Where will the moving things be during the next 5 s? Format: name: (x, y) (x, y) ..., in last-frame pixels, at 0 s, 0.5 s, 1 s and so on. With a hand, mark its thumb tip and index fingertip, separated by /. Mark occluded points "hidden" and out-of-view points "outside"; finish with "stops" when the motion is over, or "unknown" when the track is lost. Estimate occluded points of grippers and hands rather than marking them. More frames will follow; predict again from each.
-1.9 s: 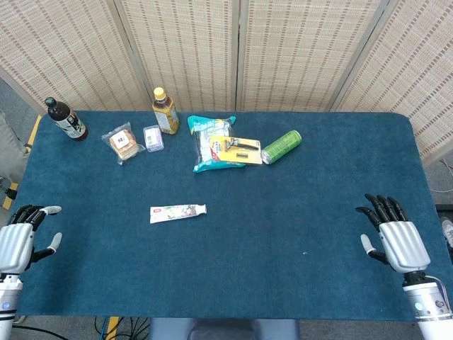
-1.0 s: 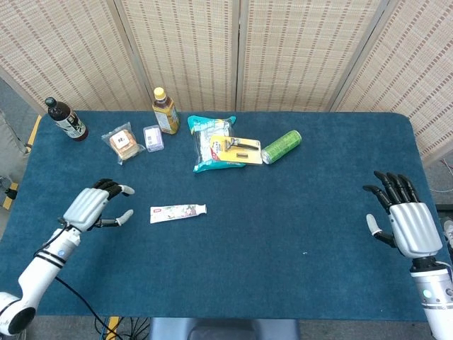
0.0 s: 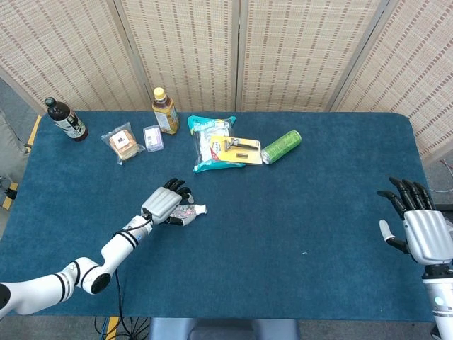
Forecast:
white toothpaste tube: (177, 212) (178, 213) (178, 220) (178, 220) (178, 220) (174, 214) (168, 208) (166, 208) (174, 215) (187, 222) (194, 224)
left robot hand: (194, 216)/(193, 202) (200, 220)/(197, 206) (191, 235)/(194, 218) (181, 229)/(193, 212) (183, 228)/(190, 215) (179, 222)/(185, 210) (174, 215)/(179, 204) (172, 214)/(176, 204) (180, 221)/(184, 210) (193, 227)/(197, 215) (200, 228)/(203, 216)
right robot hand: (382, 221)/(377, 193) (387, 222)/(383, 194) (385, 225)/(381, 197) (388, 228)/(384, 199) (389, 227)/(385, 198) (386, 227)/(382, 198) (375, 228)/(368, 199) (324, 232)/(311, 206) (271, 241)/(250, 220) (244, 243)/(221, 226) (233, 240)/(211, 226)

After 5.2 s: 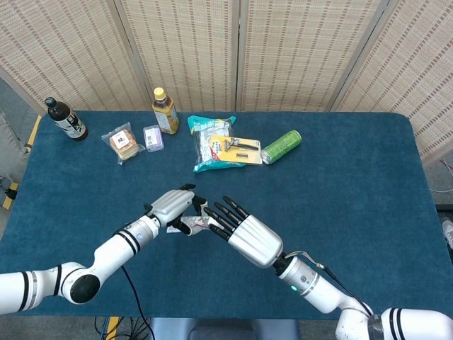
white toothpaste tube: (195, 224) (191, 224) (187, 224) (183, 223) (182, 220) (180, 219) (180, 219) (179, 219) (176, 219) (167, 214) (157, 204)
left robot hand: (202, 227)/(205, 215) (199, 227)/(203, 215) (197, 227)/(200, 215) (195, 226)/(198, 214) (194, 224)/(197, 212) (193, 223)/(195, 212) (193, 222)/(194, 211) (192, 222)/(193, 211) (189, 222)/(191, 211) (175, 218)/(177, 208) (157, 209)/(161, 198)
right robot hand: (230, 239)/(210, 226) (231, 239)/(210, 225) (232, 237)/(212, 223) (233, 236)/(213, 221) (235, 236)/(215, 220) (236, 236)/(216, 219) (237, 234)/(219, 218) (237, 234)/(218, 218) (241, 237)/(220, 216) (284, 217)/(266, 195) (314, 214)/(299, 190)

